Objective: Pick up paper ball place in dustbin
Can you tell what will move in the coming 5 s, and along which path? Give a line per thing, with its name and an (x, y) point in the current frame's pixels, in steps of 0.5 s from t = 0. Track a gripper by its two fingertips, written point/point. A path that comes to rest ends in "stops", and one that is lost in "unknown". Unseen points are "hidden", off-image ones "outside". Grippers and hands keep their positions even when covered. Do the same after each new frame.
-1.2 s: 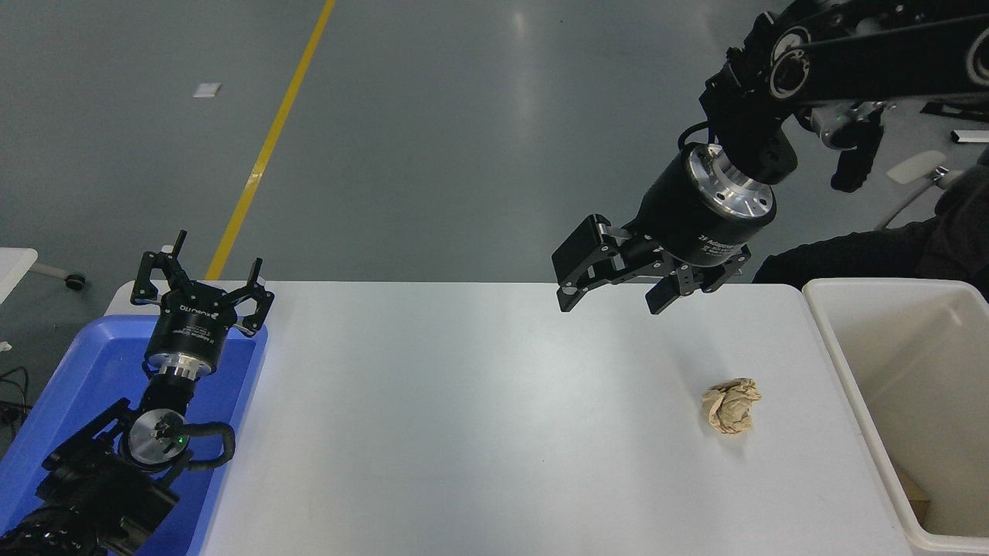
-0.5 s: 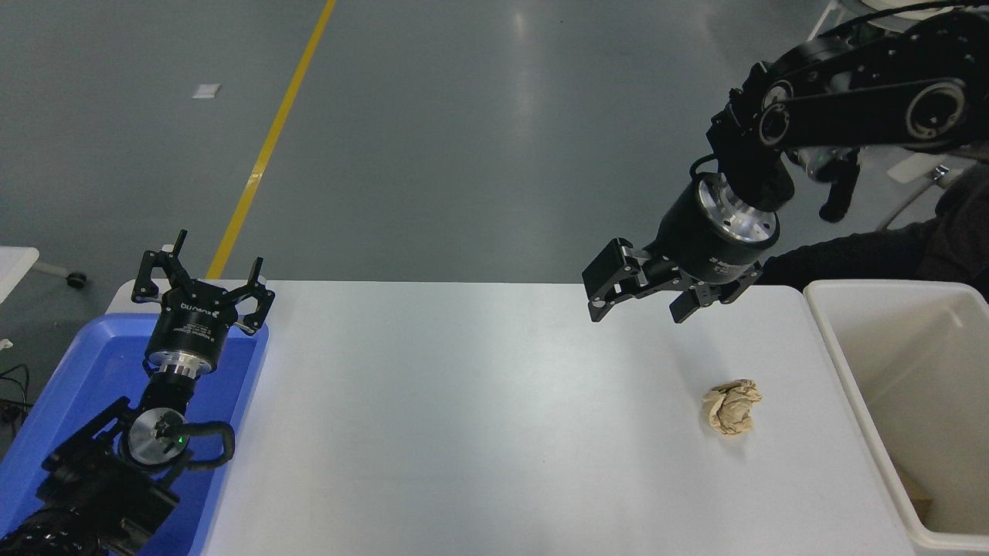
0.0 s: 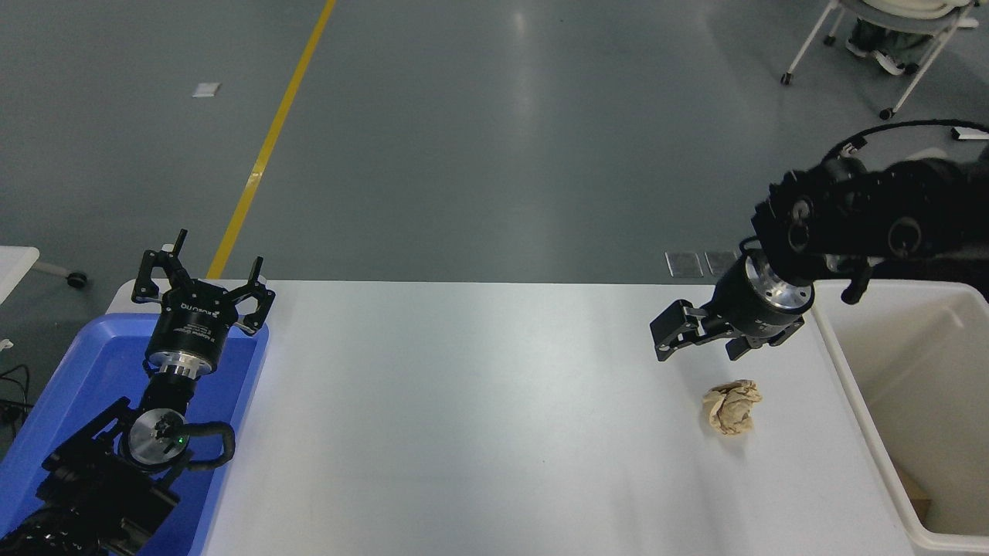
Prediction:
crumpled brown paper ball: (731, 406) (731, 408) (732, 408) (751, 389) (833, 283) (895, 232) hidden hidden (931, 413) (918, 426) hidden
robot's right gripper: (677, 358)/(742, 356) (723, 390)/(784, 391) (738, 402)/(741, 402) (742, 391)/(742, 391) (835, 273)/(835, 273) (903, 217)/(903, 217) outside outside (933, 413)/(938, 418) (924, 388)/(973, 439) (864, 297)/(932, 321)

